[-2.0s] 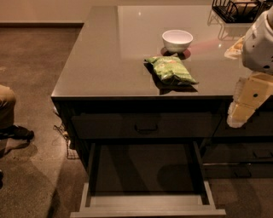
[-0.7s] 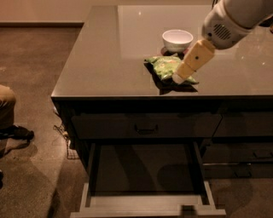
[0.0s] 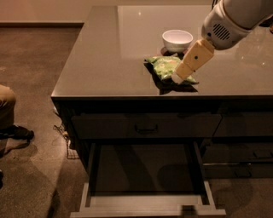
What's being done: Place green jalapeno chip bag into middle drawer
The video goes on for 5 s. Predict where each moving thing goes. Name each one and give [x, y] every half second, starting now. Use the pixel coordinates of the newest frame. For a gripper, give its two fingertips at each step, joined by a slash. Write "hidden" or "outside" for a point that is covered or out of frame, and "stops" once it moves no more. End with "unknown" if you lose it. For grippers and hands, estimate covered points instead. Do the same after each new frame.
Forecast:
green jalapeno chip bag: [171, 71] [171, 71] [171, 71] [171, 71] [171, 71] [171, 71] [171, 71] [171, 71] [170, 70] [168, 69] [166, 69]
robot gripper with tan fingers: [175, 80]/[185, 52] [164, 80]/[177, 52] [154, 80]/[169, 52] [144, 80]/[163, 52] [136, 81]/[161, 53] [133, 83]/[160, 55] [137, 81]/[166, 55] [142, 80]/[172, 56] [144, 81]/[175, 59] [149, 80]/[172, 63] [154, 77]/[168, 66]

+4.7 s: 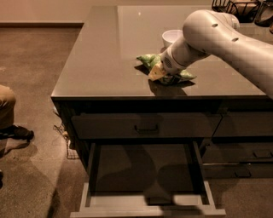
green jalapeno chip bag: [166, 69] [165, 69] [164, 68] [163, 63] [163, 54] [163, 55] [163, 72] [152, 105] [148, 118] [147, 126] [147, 138]
robot gripper with tan fingers: [151, 78]/[170, 64] [155, 77]/[167, 66] [157, 75]/[165, 66] [159, 68]/[166, 59] [162, 57]/[167, 49] [163, 58]/[167, 49] [162, 76]/[167, 66] [150, 108]/[156, 97] [146, 120]/[152, 110] [146, 128]/[152, 119] [145, 140]/[150, 131]

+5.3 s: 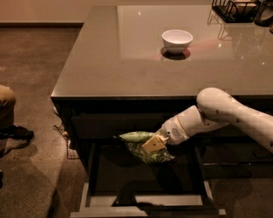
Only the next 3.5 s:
green jalapeno chip bag: [146, 147] [146, 151] [144, 158] [142, 167] [140, 175] [140, 183] [140, 190] [139, 190]
robot gripper with tan fingers: [144, 149]/[149, 140] [143, 153]/[149, 144] [142, 160]/[147, 151] [140, 168]/[145, 160] [138, 176]/[143, 169] [137, 179]/[144, 169] [136, 183]/[144, 170] [143, 184]/[152, 171]

